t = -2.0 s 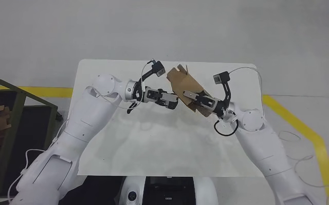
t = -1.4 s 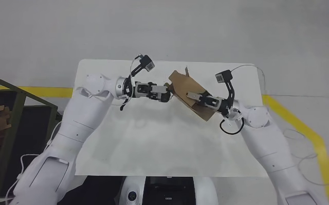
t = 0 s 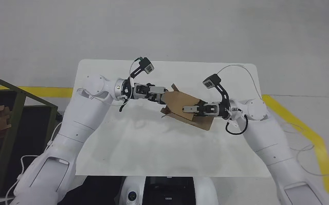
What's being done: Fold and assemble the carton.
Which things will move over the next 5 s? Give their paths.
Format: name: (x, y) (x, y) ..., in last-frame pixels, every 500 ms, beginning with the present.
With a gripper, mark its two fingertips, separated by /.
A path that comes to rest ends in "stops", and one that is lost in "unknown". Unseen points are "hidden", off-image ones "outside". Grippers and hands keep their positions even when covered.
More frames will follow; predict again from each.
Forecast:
brown cardboard carton: (187, 108) (184, 109) (185, 108) (191, 106) (194, 104) stops
robot's left gripper: (169, 97)/(164, 90) (172, 98)/(167, 91) (170, 97)/(165, 90) (162, 89)/(159, 84) (151, 83)/(150, 83) (151, 82)/(152, 83) (154, 78)/(155, 91) (154, 81)/(155, 102) (155, 84)/(158, 112) (155, 83)/(158, 112) (156, 86)/(159, 117)
robot's right gripper: (182, 109)/(182, 109) (179, 111)/(179, 111) (180, 109)/(180, 109) (188, 105)/(188, 105) (193, 103)/(192, 103) stops

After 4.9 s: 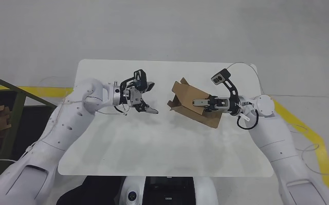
brown cardboard carton: (195, 104) (195, 104) (194, 105) (192, 106) (189, 108) (187, 109) (187, 110) (187, 111) (187, 113) (186, 116) (186, 117)
robot's left gripper: (154, 85)/(157, 114) (161, 92)/(160, 125) (169, 99)/(162, 133) (173, 100)/(163, 135) (175, 101)/(164, 136) (176, 100)/(164, 135) (176, 102)/(167, 131) (176, 105)/(169, 128) (176, 110)/(170, 128) (174, 110)/(168, 128) (174, 109)/(169, 126)
robot's right gripper: (193, 103)/(192, 103) (193, 103)/(192, 103) (190, 103)/(190, 103) (189, 106)/(188, 106) (185, 109)/(185, 109) (182, 111)/(182, 111) (182, 112)/(181, 112) (182, 112)/(182, 113) (182, 115)/(182, 115) (182, 118)/(182, 118) (181, 120)/(181, 120)

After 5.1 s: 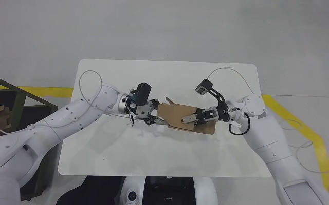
robot's left gripper: (174, 109)/(169, 126) (175, 109)/(170, 127) (176, 109)/(170, 127) (169, 93)/(160, 128) (150, 71)/(150, 102) (158, 70)/(162, 98) (163, 77)/(164, 107) (168, 83)/(167, 114) (170, 82)/(168, 114) (171, 82)/(169, 114) (164, 76)/(164, 108)
robot's right gripper: (181, 121)/(181, 121) (181, 120)/(181, 120) (181, 119)/(181, 119) (185, 115)/(185, 115) (183, 120)/(183, 120) (176, 126)/(176, 126) (179, 120)/(179, 120) (178, 121)/(178, 121) (177, 122)/(177, 122) (177, 121)/(176, 121) (181, 115)/(181, 115)

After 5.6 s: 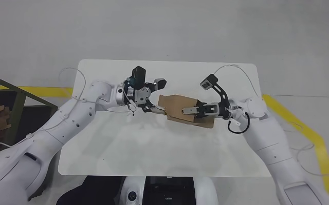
brown cardboard carton: (186, 111) (184, 112) (187, 109) (188, 109) (186, 110) (187, 111) (187, 113) (186, 114) (186, 114) (185, 117) (180, 121)
robot's left gripper: (166, 82)/(165, 115) (170, 83)/(169, 116) (162, 78)/(163, 110) (155, 73)/(157, 108) (158, 72)/(162, 103) (160, 75)/(163, 106) (164, 78)/(166, 109) (167, 78)/(169, 109) (168, 77)/(170, 109) (153, 76)/(157, 107) (149, 89)/(151, 121)
robot's right gripper: (182, 111)/(182, 111) (179, 113)/(179, 113) (184, 107)/(184, 107) (181, 108)/(181, 108) (181, 110)/(181, 110) (180, 111)/(180, 111) (178, 113)/(178, 113) (175, 114)/(175, 114) (176, 114)/(176, 114) (174, 116)/(174, 116) (166, 120)/(166, 120)

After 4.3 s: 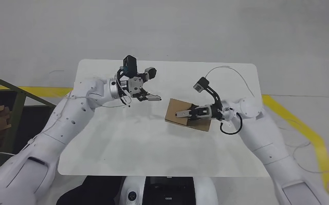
brown cardboard carton: (187, 115) (181, 120) (177, 121) (173, 122) stops
robot's left gripper: (156, 71)/(160, 101) (151, 85)/(153, 117) (146, 91)/(148, 124) (145, 93)/(146, 125) (143, 94)/(147, 125) (152, 103)/(155, 133) (152, 103)/(156, 133) (152, 109)/(156, 139) (156, 109)/(160, 137) (159, 104)/(162, 133) (158, 105)/(161, 133)
robot's right gripper: (175, 115)/(175, 115) (170, 120)/(170, 120) (164, 121)/(164, 121) (161, 118)/(166, 123) (169, 116)/(171, 120) (184, 121)/(181, 119) stops

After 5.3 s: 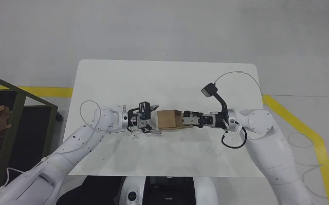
brown cardboard carton: (174, 120) (174, 120) (174, 120) (174, 120) (174, 120) (172, 119) (170, 121) (168, 123) stops
robot's right gripper: (184, 121)/(181, 118) (183, 121)/(180, 118) (177, 119)/(177, 119) (180, 124)/(180, 124) (183, 123)/(183, 123) (181, 125)/(181, 125) (172, 123)/(172, 124) (167, 123)/(167, 123) (164, 123)/(164, 123) (165, 123)/(165, 123) (177, 122)/(177, 122)

